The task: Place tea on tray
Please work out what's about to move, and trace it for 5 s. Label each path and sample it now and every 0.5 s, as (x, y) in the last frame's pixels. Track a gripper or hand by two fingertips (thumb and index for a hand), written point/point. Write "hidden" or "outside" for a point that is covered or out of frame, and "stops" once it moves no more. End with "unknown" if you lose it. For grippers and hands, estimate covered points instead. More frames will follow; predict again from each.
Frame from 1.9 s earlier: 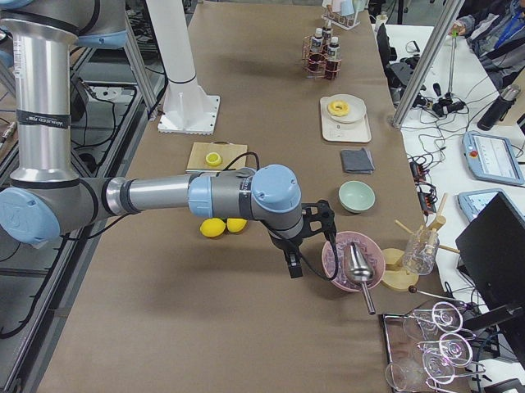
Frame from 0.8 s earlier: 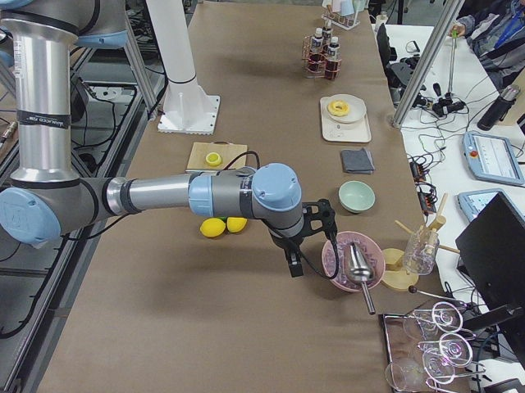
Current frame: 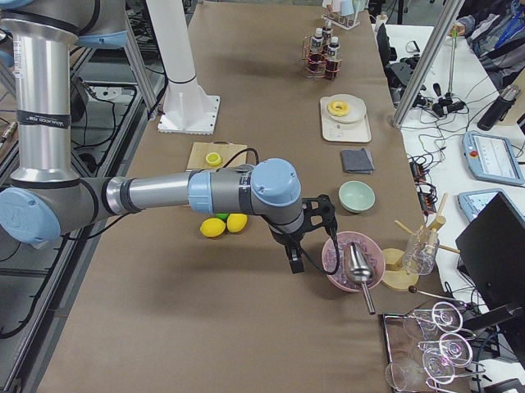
robot's left gripper: outside outside outside outside (314, 6)/(315, 13) (316, 23)/(316, 31) (315, 27)/(315, 35) (316, 28)/(316, 36) (316, 30)/(316, 36) stops

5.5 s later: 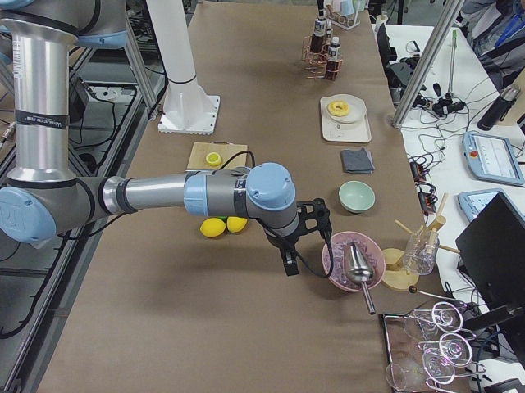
tea bottle with white cap: (318, 34) (313, 32) (306, 34) (295, 66) (284, 98) (280, 101) stops
person's hand: outside outside outside outside (482, 4)/(477, 5) (451, 13)/(445, 13) (422, 20)/(416, 20) outside outside outside outside
robot's left gripper: (320, 16)/(320, 19) outside/(316, 2) (307, 14)/(308, 16) (292, 60)/(292, 64) (285, 79)/(285, 83) (279, 83)/(279, 88) (278, 84)/(278, 89) (277, 77)/(276, 87) (285, 56)/(284, 66) (300, 33)/(297, 41) (308, 22)/(304, 30)
robot's right gripper: (287, 237)/(293, 268) (287, 236)/(293, 268) (287, 236)/(293, 267) (287, 235)/(294, 266) (287, 235)/(294, 267) (287, 235)/(293, 267) (286, 236)/(292, 268) (291, 224)/(297, 254) (302, 167)/(304, 193) (293, 110)/(291, 131) (283, 81)/(279, 96)

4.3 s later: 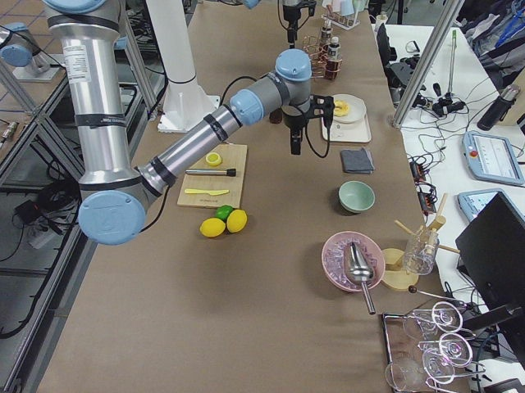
tea bottle with white cap: (277, 103) (277, 103) (277, 103) (281, 103) (295, 104) (310, 104) (324, 107) (339, 114) (351, 119) stops
robot's left gripper: (294, 42)/(292, 51) (306, 24)/(303, 31) (307, 22)/(304, 30) (306, 22)/(302, 30) (306, 22)/(302, 30) (305, 22)/(301, 30) (304, 21)/(301, 29) (305, 21)/(301, 29) (305, 22)/(302, 30) (305, 22)/(302, 30) (309, 17)/(306, 25)
robot's right gripper: (299, 130)/(297, 152) (284, 91)/(281, 109) (280, 77)/(277, 90) (279, 80)/(277, 92) (277, 83)/(276, 89) (290, 80)/(290, 85) (337, 87)/(338, 91) (357, 96)/(358, 100) (356, 98)/(357, 102) (355, 95)/(356, 102) (353, 91)/(356, 106)

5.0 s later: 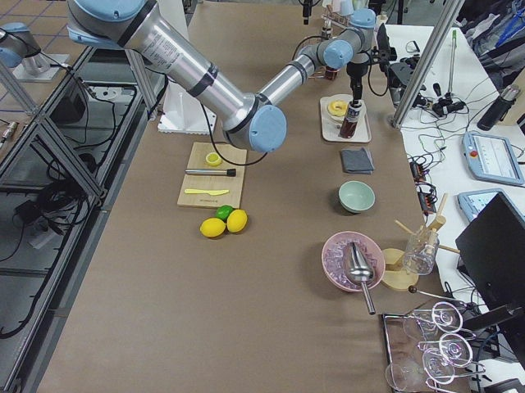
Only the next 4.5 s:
robot's left gripper: (308, 18)/(305, 26) outside/(309, 7) outside outside outside outside outside stops
robot's right gripper: (353, 90)/(355, 105) (347, 130)/(354, 148) (321, 207)/(332, 231) (294, 257)/(304, 287) (289, 271)/(298, 305) (290, 270)/(300, 304) (293, 264)/(303, 297) stops

